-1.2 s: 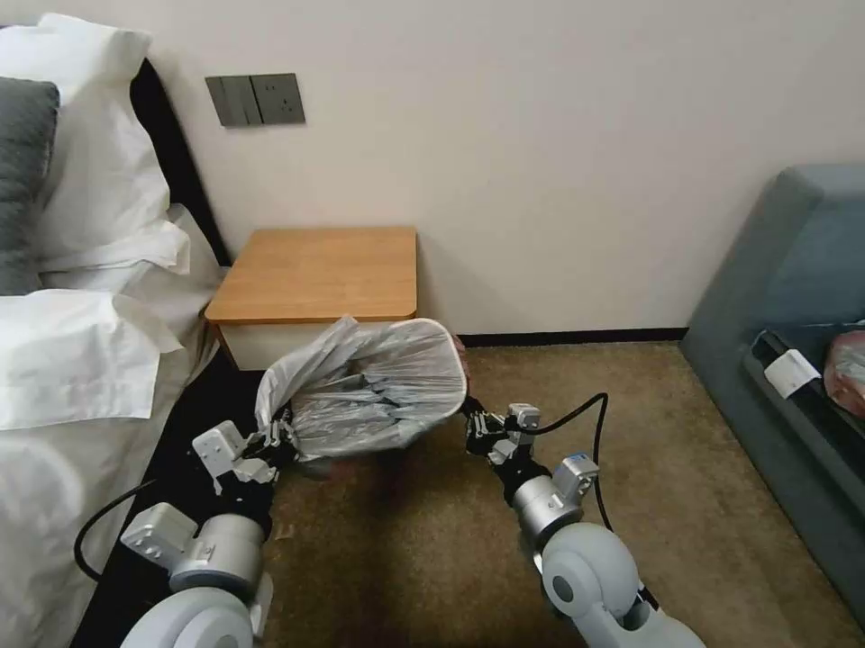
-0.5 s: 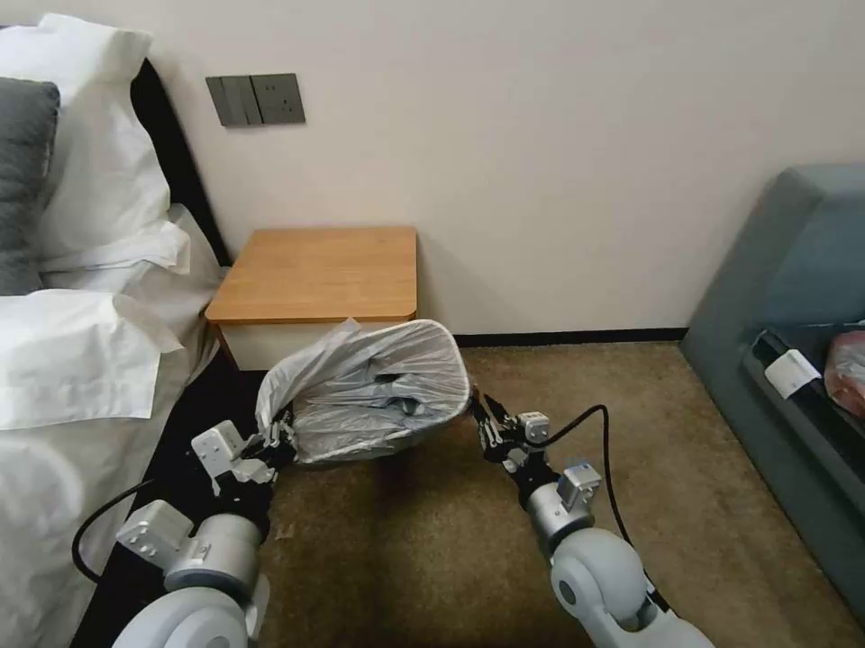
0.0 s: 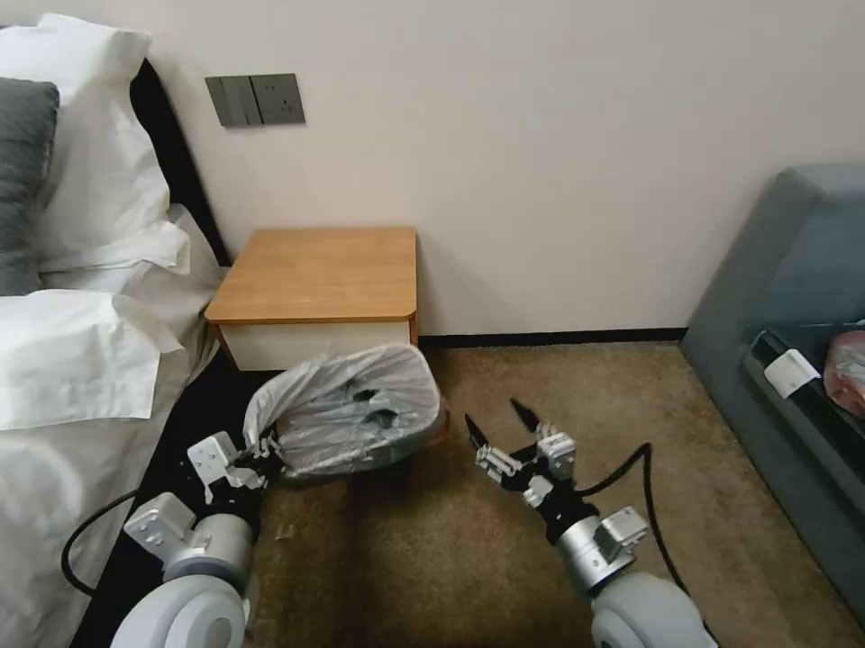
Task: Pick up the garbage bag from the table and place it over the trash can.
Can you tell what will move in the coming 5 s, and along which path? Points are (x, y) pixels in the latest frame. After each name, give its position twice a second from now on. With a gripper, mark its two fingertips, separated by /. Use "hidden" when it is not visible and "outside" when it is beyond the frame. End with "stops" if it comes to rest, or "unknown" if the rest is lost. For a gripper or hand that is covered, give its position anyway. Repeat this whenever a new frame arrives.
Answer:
gray garbage bag: (346, 412) (361, 440) (381, 455) (386, 456) (391, 459) (397, 463) (392, 465) (401, 476) (415, 489) (421, 491) (416, 471)
cream trash can: (359, 421) (370, 448) (388, 462) (392, 463) (398, 466) (404, 470) (400, 472) (407, 482) (417, 494) (422, 497) (419, 487)
robot's left gripper: (268, 420)/(271, 418) (280, 428)/(284, 427) (308, 439)/(311, 438) (313, 439)/(317, 439) (317, 440)/(320, 440) (322, 441)/(326, 440) (317, 450)/(320, 449) (321, 474)/(324, 473) (344, 481)/(347, 481) (346, 483)/(360, 479) (325, 477)/(367, 467)
robot's right gripper: (512, 406)/(469, 421) (461, 345)/(432, 377) (401, 422)/(401, 422) (386, 441)/(386, 441) (388, 458)/(388, 459) (381, 462)/(381, 463) (382, 429)/(380, 443) (450, 382)/(427, 427) (518, 384)/(466, 405) (507, 404)/(456, 430) (496, 408)/(446, 436)

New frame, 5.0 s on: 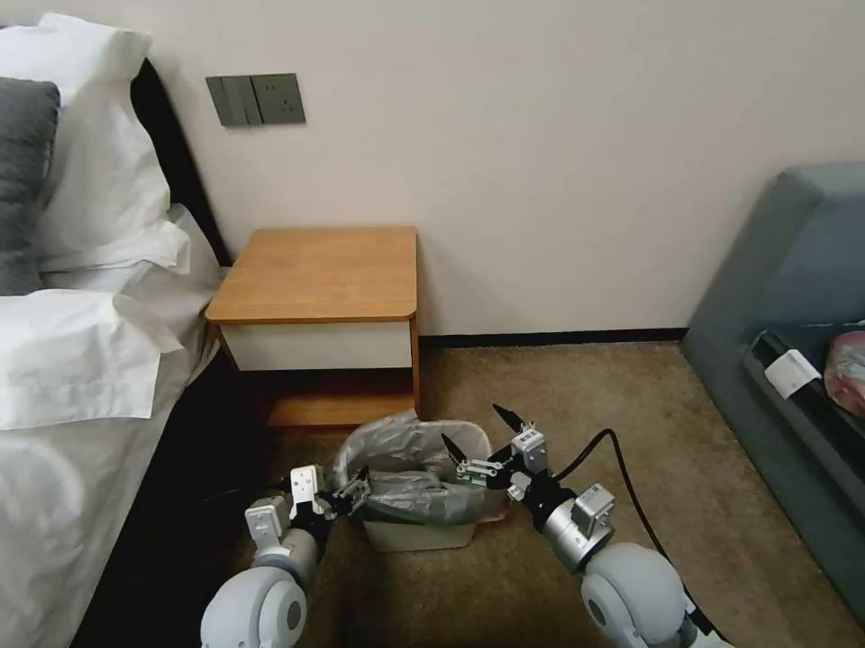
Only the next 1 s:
robot's left gripper: (325, 477)/(367, 467) (274, 431)/(333, 424) (272, 434)/(327, 428)
robot's right gripper: (496, 408)/(446, 436) (521, 403)/(466, 419) (553, 405)/(493, 415)

